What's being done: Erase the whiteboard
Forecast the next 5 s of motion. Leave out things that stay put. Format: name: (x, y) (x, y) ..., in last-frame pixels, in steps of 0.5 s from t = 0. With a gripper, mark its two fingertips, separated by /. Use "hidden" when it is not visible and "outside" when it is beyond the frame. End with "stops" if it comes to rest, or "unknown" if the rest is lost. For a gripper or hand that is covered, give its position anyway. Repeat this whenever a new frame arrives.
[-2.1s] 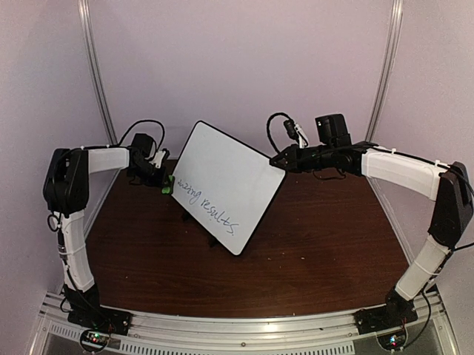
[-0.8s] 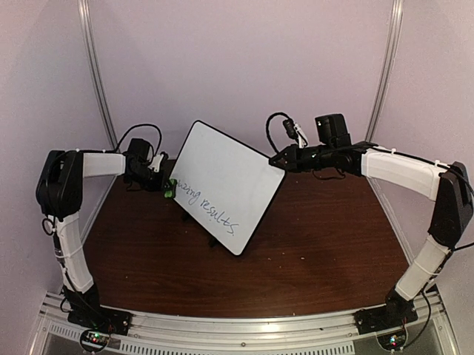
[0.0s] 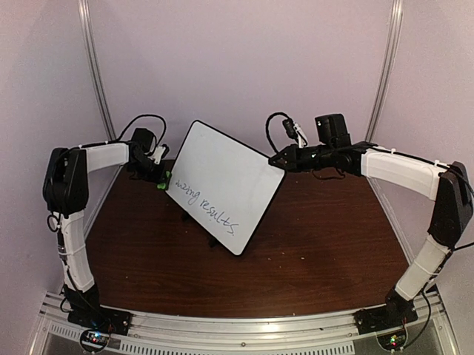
green eraser: (164, 180) (162, 192) (161, 193) (165, 188) (163, 190) (166, 190) (173, 186) (174, 186) (171, 191) (172, 194) (172, 198)
robot's left gripper: (163, 180)/(167, 181) (161, 194)/(165, 195) (163, 190)/(167, 191) (162, 188)/(166, 189) (162, 189)/(166, 190) (165, 192)/(169, 193) (175, 179)/(179, 181) (172, 191)/(175, 192) (171, 186)/(174, 188) (168, 200)/(171, 202) (178, 180)/(182, 182)

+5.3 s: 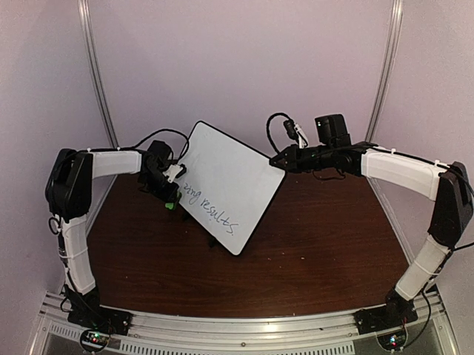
green eraser: (173, 200) (174, 201) (175, 203) (180, 188) (184, 176) (178, 199) (183, 192) (185, 191) (179, 204) (183, 203) (183, 207)
robot's left gripper: (173, 199)/(177, 201) (180, 185)/(183, 187) (177, 196)/(180, 198) (180, 183)/(184, 185) (182, 181)/(185, 182) (177, 199)/(180, 201) (182, 191)/(186, 193) (183, 191)/(187, 193) (179, 201)/(183, 203) (186, 194)/(190, 197) (181, 206)/(185, 209)

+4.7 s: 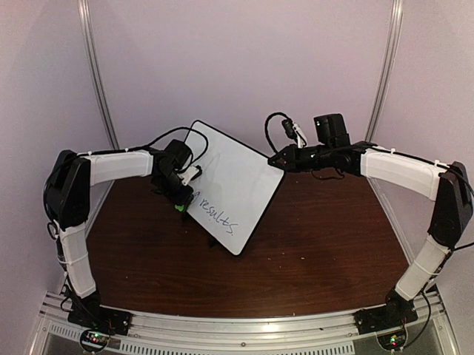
green eraser: (184, 202) (181, 208) (185, 205) (192, 201) (195, 201) (193, 214) (190, 226) (190, 220) (191, 214) (191, 217) (190, 218)
whiteboard: (223, 186) (222, 186) (223, 186) (226, 187) (230, 191) stops
robot's left gripper: (183, 201)/(187, 203) (180, 208)/(183, 210) (181, 207)/(184, 210) (190, 200)/(194, 202) (195, 183)/(199, 185) (194, 216)/(197, 218) (187, 217)/(191, 219) (188, 219)/(191, 220) (192, 217)/(192, 217) (188, 225)/(193, 227) (182, 211)/(192, 217)
robot's right gripper: (269, 163)/(269, 163) (268, 163)/(268, 163) (268, 163)/(268, 163) (271, 163)/(271, 163) (279, 167)/(280, 167) stops

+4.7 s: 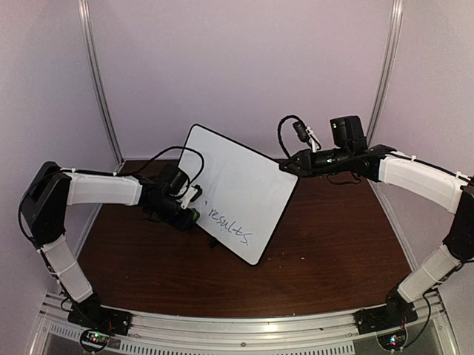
green eraser: (190, 218) (190, 219) (190, 218) (190, 218) (190, 217) (190, 213) (187, 197) (182, 196) (190, 203) (180, 194) (185, 195)
robot's left gripper: (188, 223)/(192, 226) (181, 215)/(192, 224) (181, 217)/(191, 225) (183, 221)/(192, 228) (184, 219)/(192, 225) (185, 218)/(191, 223) (184, 194)/(190, 197) (179, 198)/(186, 201) (187, 205)/(193, 209) (176, 196)/(183, 199) (182, 194)/(188, 197)

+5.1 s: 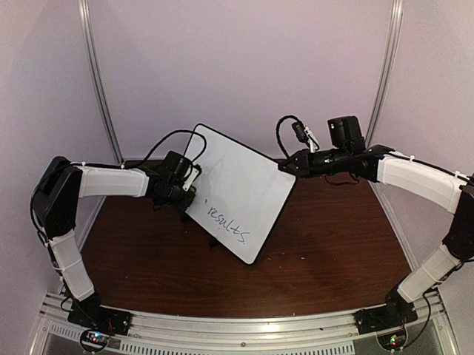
green eraser: (187, 196) (197, 200) (201, 200) (192, 193) (205, 203) (196, 199) (190, 194) (190, 196) (197, 203) (201, 207) (197, 205)
robot's left gripper: (184, 196)/(190, 200) (194, 203)/(200, 207) (198, 203)/(204, 207) (184, 191)/(190, 194) (201, 201)/(207, 206) (183, 191)/(189, 195) (195, 199)/(201, 204) (191, 197)/(197, 202) (192, 199)/(198, 204) (196, 203)/(202, 208) (190, 201)/(196, 205)

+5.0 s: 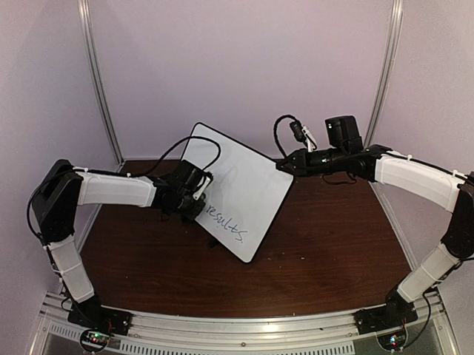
green eraser: (197, 205) (207, 215) (200, 209) (208, 214) (206, 214) (205, 216) (206, 217) (207, 218) (215, 224) (210, 219) (213, 223)
robot's left gripper: (192, 202)/(198, 207) (203, 212)/(208, 217) (188, 199)/(194, 203) (205, 210)/(211, 215) (195, 204)/(201, 209) (208, 216)/(214, 221) (195, 209)/(201, 214) (203, 214)/(209, 219) (211, 221)/(216, 226) (200, 212)/(206, 217) (210, 220)/(216, 225)

